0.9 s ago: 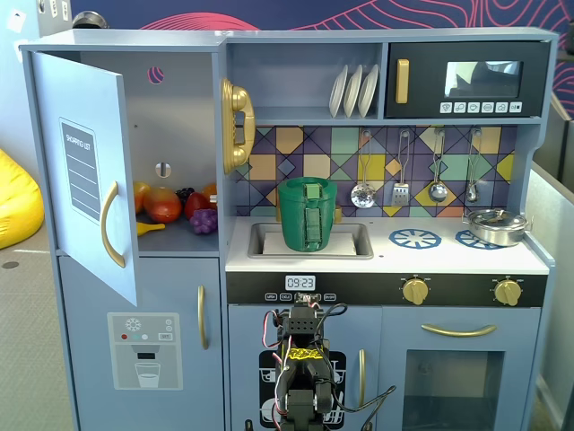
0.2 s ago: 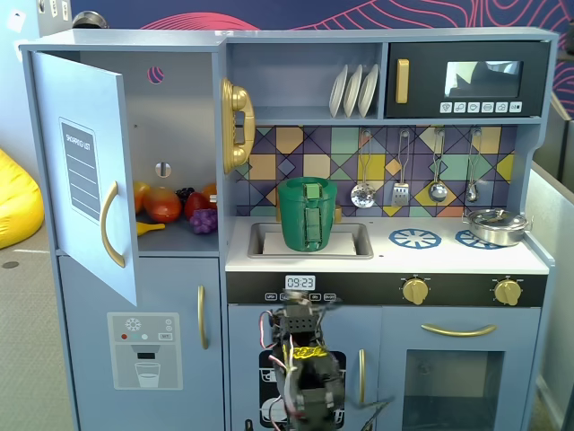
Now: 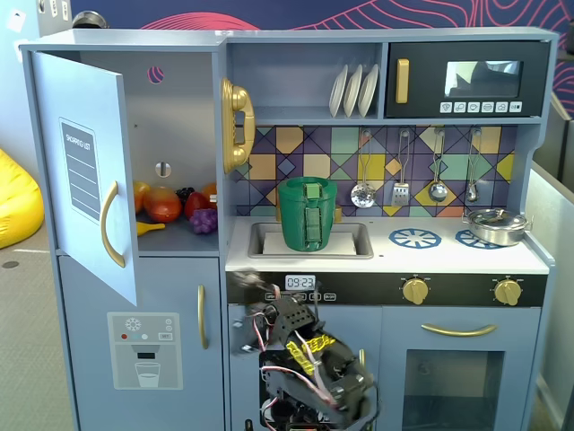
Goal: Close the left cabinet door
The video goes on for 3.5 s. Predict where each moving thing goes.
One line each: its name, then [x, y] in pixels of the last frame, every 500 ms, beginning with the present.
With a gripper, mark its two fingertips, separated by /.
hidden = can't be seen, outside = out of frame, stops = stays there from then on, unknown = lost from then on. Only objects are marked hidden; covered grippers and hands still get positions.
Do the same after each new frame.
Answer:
blue cabinet door with shopping list: [87, 170] [87, 170] [87, 170] [87, 170] [109, 164] [128, 154] stops
black robot gripper: [240, 323]/[236, 336] [138, 335]/[132, 346] [90, 332]/[87, 346] [42, 290]/[38, 304] [101, 269]/[96, 282] [164, 233]/[153, 239] [179, 238]/[169, 244] [267, 293]/[258, 298]

